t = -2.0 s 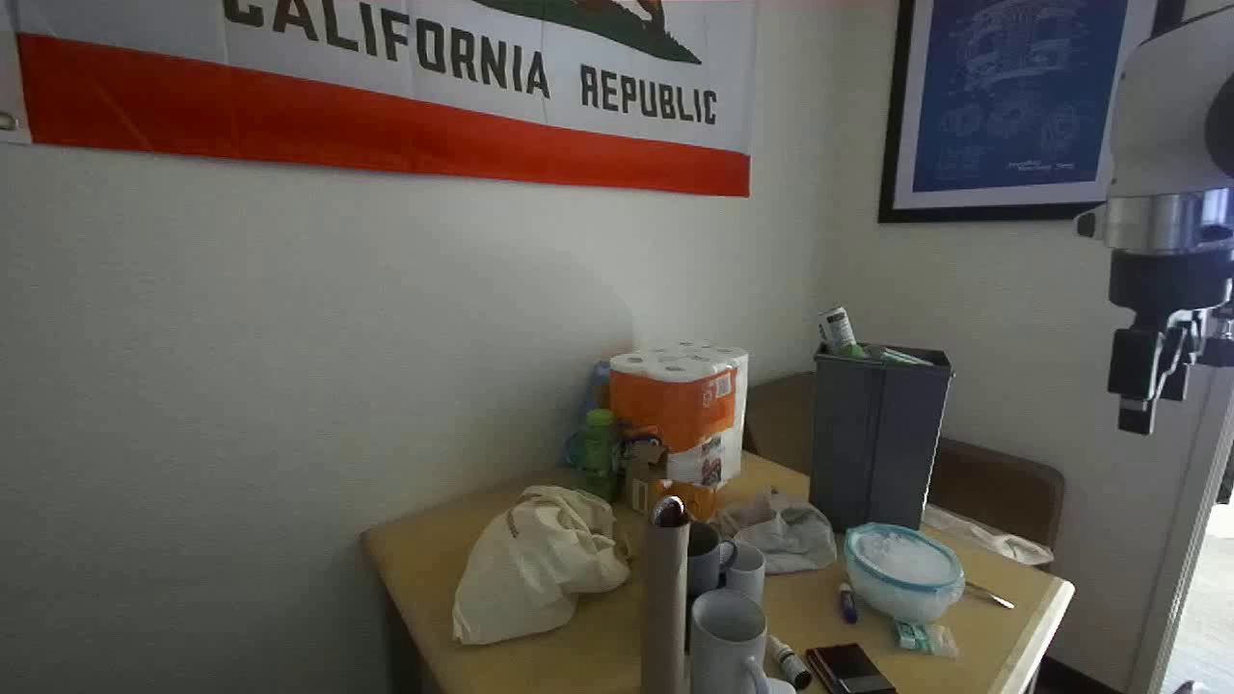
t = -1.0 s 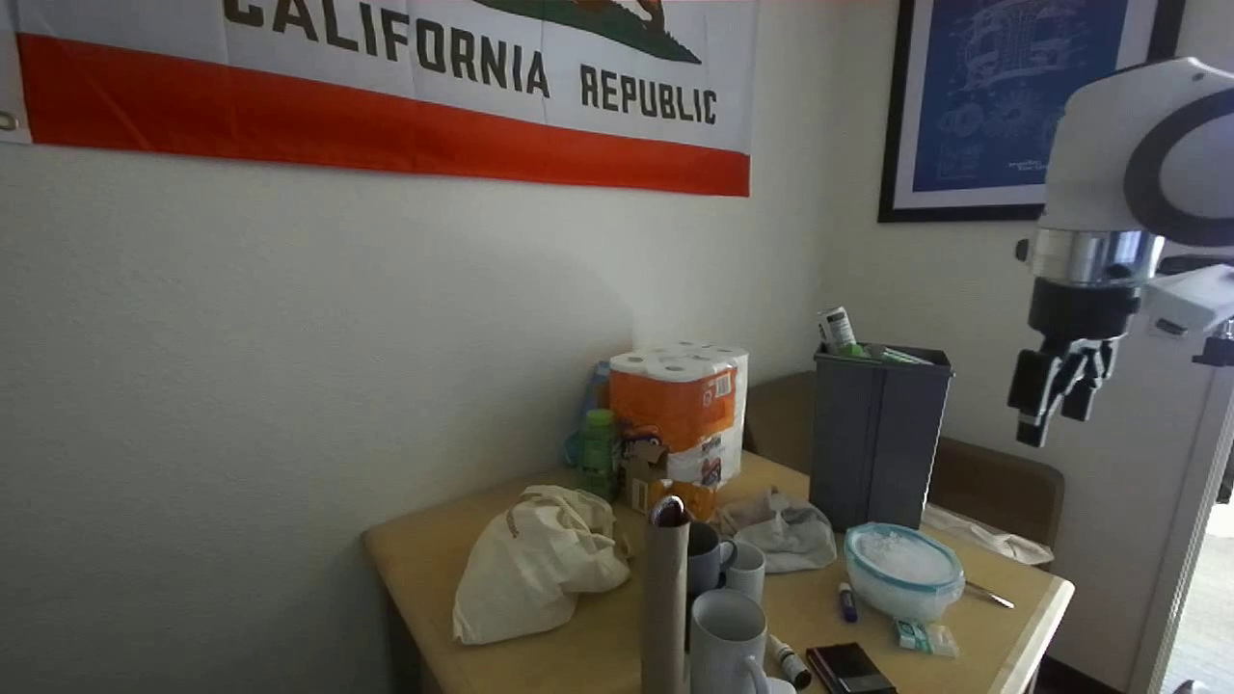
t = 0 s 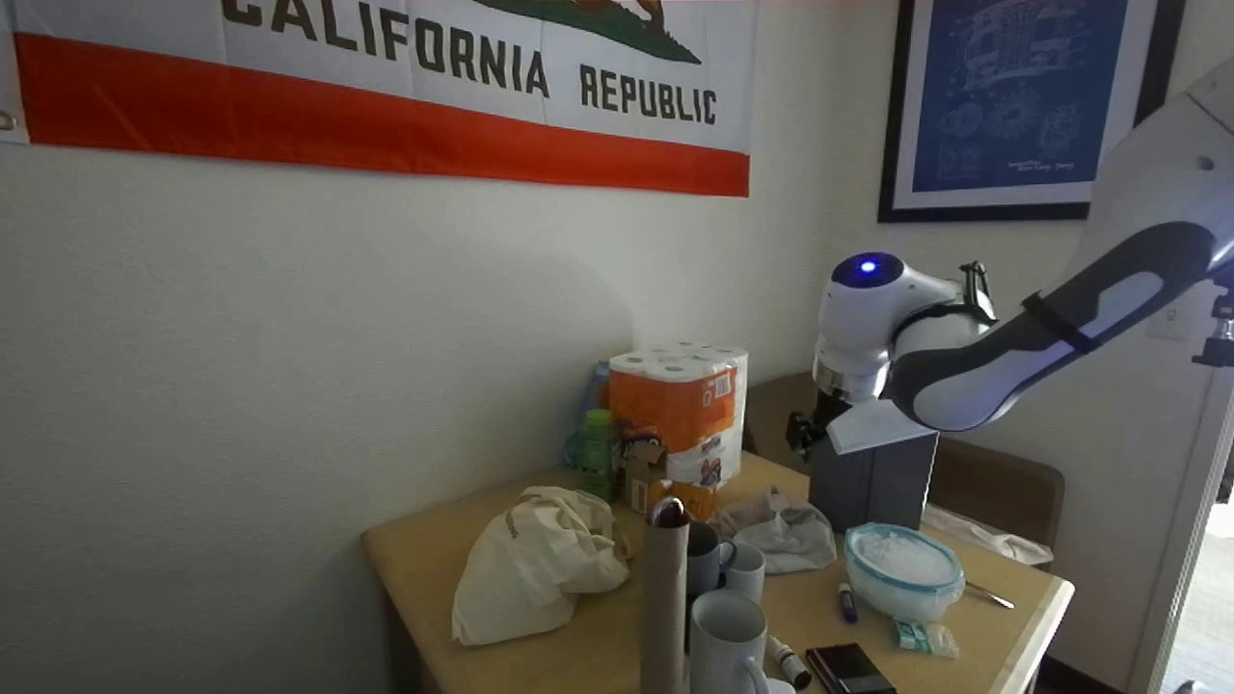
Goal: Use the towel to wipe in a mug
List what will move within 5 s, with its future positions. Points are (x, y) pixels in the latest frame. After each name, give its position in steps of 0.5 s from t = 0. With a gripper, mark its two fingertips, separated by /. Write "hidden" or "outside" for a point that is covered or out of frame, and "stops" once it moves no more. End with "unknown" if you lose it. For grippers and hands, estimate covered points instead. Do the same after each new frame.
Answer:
white striped towel: (775, 534) (775, 534) (775, 534) (775, 534) (775, 534) (777, 533) (778, 532) (783, 513) (774, 485) (769, 464) (772, 442)
gripper: (860, 445)/(807, 458) (851, 455)/(799, 468) (824, 501)/(776, 514) (808, 512)/(762, 524) (807, 535)/(771, 542) (786, 537)/(776, 538) (784, 529)/(778, 530) (793, 480)/(786, 481) (773, 445)/(766, 447) (777, 416)/(770, 418) (783, 382)/(776, 385)

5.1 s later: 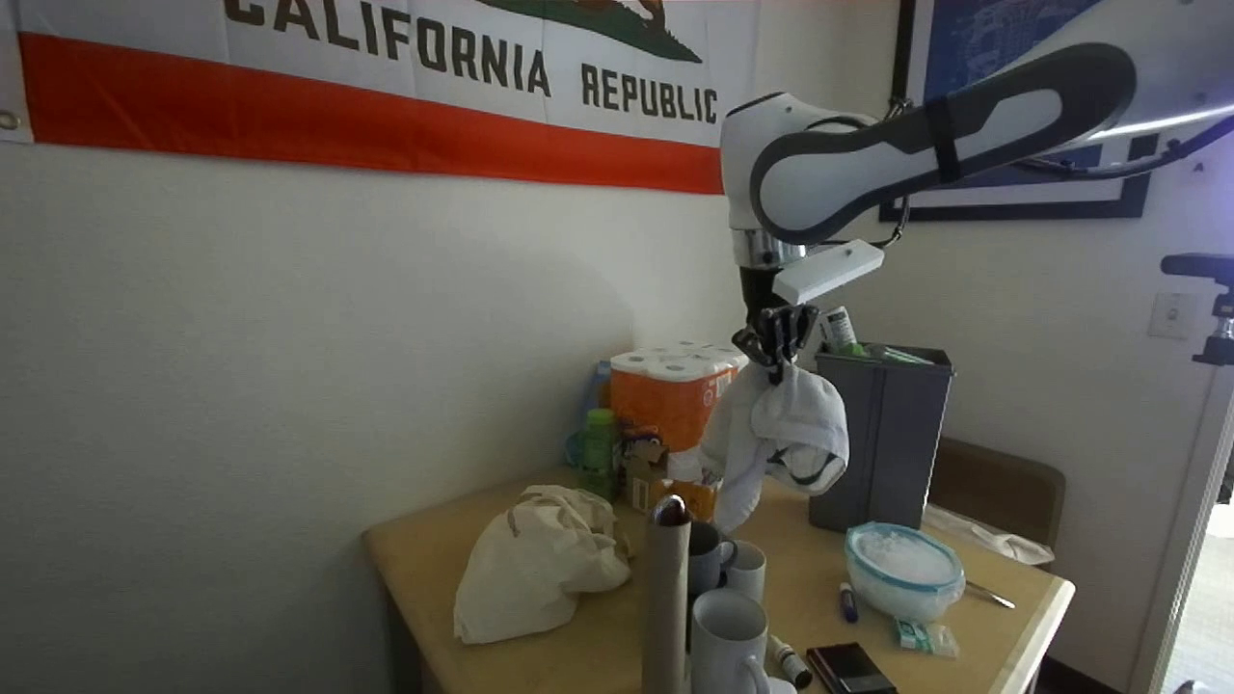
white striped towel: (773, 436) (764, 484) (762, 551) (762, 588) (763, 612) (762, 631) stops
gripper: (783, 381)/(777, 384) (770, 422)/(764, 425) (761, 497)/(756, 500) (750, 538)/(745, 541) (735, 568)/(730, 571) (734, 601)/(728, 604) (726, 615)/(719, 618) (735, 632)/(729, 635) (738, 631)/(731, 635) (744, 636)/(737, 640) (739, 621)/(732, 625)

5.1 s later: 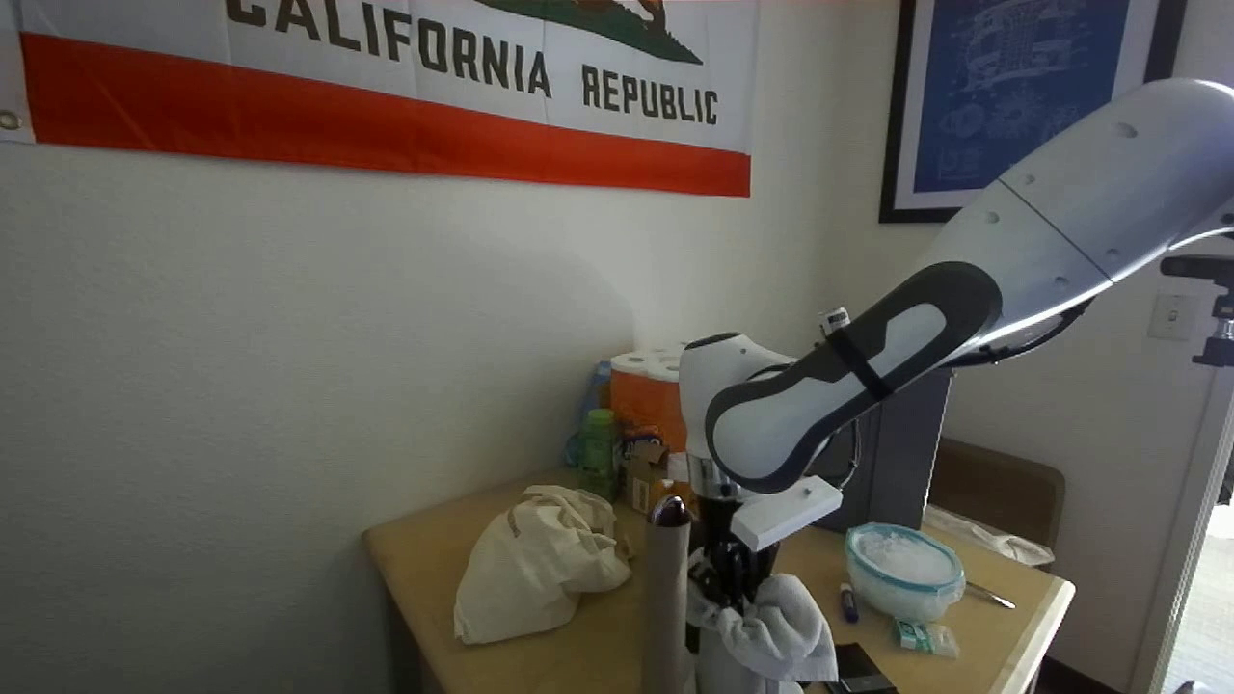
white striped towel: (767, 628) (769, 628) (776, 628) (769, 625) (767, 625) (767, 626) (762, 595) (743, 515) (743, 437) (764, 444) (777, 508)
gripper: (743, 621)/(737, 625) (745, 625)/(738, 629) (756, 624)/(749, 629) (748, 623)/(742, 627) (748, 622)/(741, 626) (746, 619)/(739, 622) (743, 576)/(736, 580) (733, 457)/(726, 459) (767, 363)/(760, 364) (791, 395)/(784, 396) (791, 478)/(780, 478)

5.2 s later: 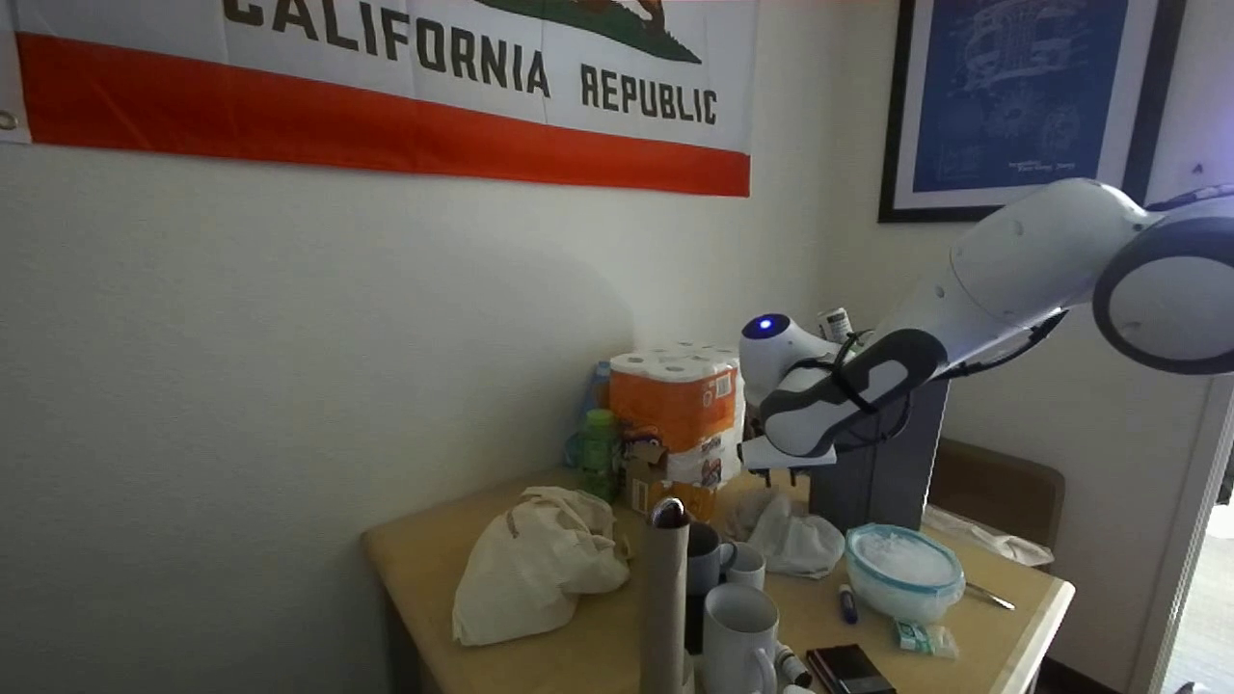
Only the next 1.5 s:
gripper: (792, 480)/(770, 482) (774, 440)/(726, 444) (768, 397)/(718, 408) (789, 373)/(740, 391)

